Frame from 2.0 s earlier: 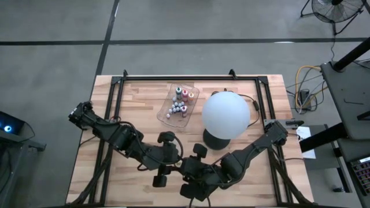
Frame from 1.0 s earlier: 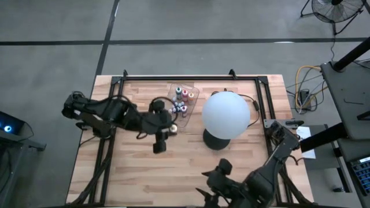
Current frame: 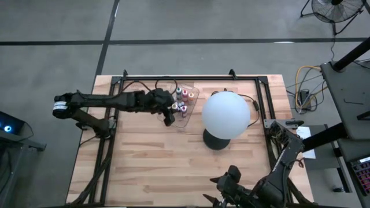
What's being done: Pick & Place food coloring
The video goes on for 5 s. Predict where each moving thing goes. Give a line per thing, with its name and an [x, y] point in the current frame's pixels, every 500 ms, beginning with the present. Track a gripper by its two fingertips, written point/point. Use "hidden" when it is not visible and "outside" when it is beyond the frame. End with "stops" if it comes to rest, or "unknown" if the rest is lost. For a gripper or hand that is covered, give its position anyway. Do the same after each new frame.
robot's left gripper: [176, 106]/[178, 110] [175, 106]/[177, 109] [177, 108]/[179, 111] [179, 109]/[181, 112] [177, 109]/[181, 115] [175, 108]/[178, 116] [163, 99]/[165, 107] [149, 103]/[148, 113] [138, 108]/[135, 118] [137, 107]/[134, 116] [139, 110]/[136, 119]
robot's right gripper: [204, 195]/[210, 181] [204, 195]/[211, 181] [203, 192]/[210, 178] [203, 190]/[210, 177] [204, 190]/[210, 177] [204, 186]/[212, 170] [206, 184]/[215, 166] [212, 180]/[220, 163] [215, 179]/[222, 160] [208, 193]/[209, 169] [247, 163]/[242, 138]

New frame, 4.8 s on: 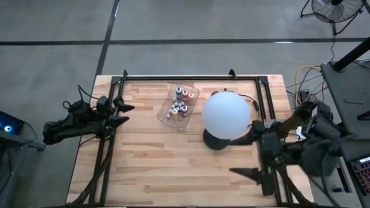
robot's left gripper: [138, 109]/[135, 118] [139, 110]/[136, 119] [139, 110]/[136, 119] [139, 111]/[136, 119] [140, 113]/[136, 120] [141, 117]/[139, 123] [141, 116]/[139, 123] [144, 114]/[142, 122] [147, 116]/[144, 124] [148, 115]/[148, 122] [149, 116]/[149, 123]
robot's right gripper: [230, 171]/[227, 146] [277, 142]/[265, 118] [286, 112]/[277, 93] [274, 130]/[266, 112] [270, 135]/[260, 121] [261, 134]/[253, 121] [253, 140]/[247, 127] [245, 147]/[240, 136] [243, 142]/[240, 131] [241, 133]/[241, 123] [241, 128]/[243, 118]

